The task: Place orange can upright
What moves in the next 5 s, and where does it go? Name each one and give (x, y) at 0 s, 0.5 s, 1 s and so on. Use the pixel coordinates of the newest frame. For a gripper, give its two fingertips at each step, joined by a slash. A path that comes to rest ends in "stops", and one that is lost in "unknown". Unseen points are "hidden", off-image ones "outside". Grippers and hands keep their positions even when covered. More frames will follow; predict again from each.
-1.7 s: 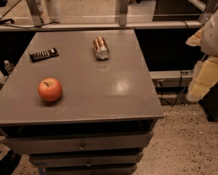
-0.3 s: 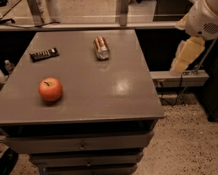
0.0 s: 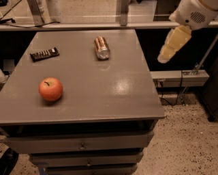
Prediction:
robot gripper: (161, 60)/(170, 18) (142, 46)/(155, 10) (132, 41)/(147, 8) (127, 41)/(142, 8) (122, 40)/(138, 9) (112, 35)/(135, 10) (105, 31)/(138, 16) (102, 28)/(142, 22) (103, 29)/(142, 26) (100, 28)/(138, 30) (92, 25)/(129, 33)

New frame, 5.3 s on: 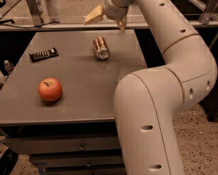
orange can: (101, 48) (101, 48) (101, 48) (101, 48) (101, 48) (101, 48) (101, 48) (101, 47) (102, 45) (109, 39) (116, 32)
robot gripper: (85, 24)/(123, 32) (80, 28)/(118, 34) (78, 34)/(116, 37) (79, 40)/(115, 41) (79, 45)/(114, 43) (81, 48)/(115, 44) (85, 50)/(113, 46) (91, 51)/(108, 46) (93, 48)/(109, 43) (99, 39)/(116, 36) (106, 30)/(123, 30)

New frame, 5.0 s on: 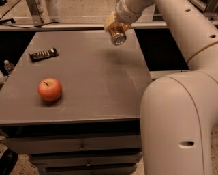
orange can: (116, 32) (118, 29) (118, 29) (119, 27) (123, 26) (121, 26) (122, 27) (123, 26) (124, 26) (126, 28) (127, 29)
robot gripper: (106, 30)/(123, 30) (108, 24)/(125, 27) (108, 24)/(125, 27) (109, 23)/(124, 24) (112, 23)/(123, 20) (111, 24)/(121, 20) (111, 25)/(122, 20) (112, 25)/(123, 20) (113, 26)/(124, 19) (116, 28)/(126, 19) (116, 30)/(126, 20)

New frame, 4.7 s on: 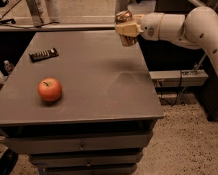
orange can: (126, 28) (127, 29) (130, 34) (131, 40) (134, 45) (137, 50) (139, 52) (140, 54) (141, 55) stops
robot gripper: (116, 29)/(126, 19) (117, 31)/(126, 20) (121, 36)/(131, 25) (122, 42)/(132, 32) (126, 46)/(135, 37) (129, 50)/(139, 41) (131, 52)/(141, 44) (133, 53)/(142, 45) (133, 57)/(143, 44) (133, 61)/(145, 41) (137, 64)/(150, 37)

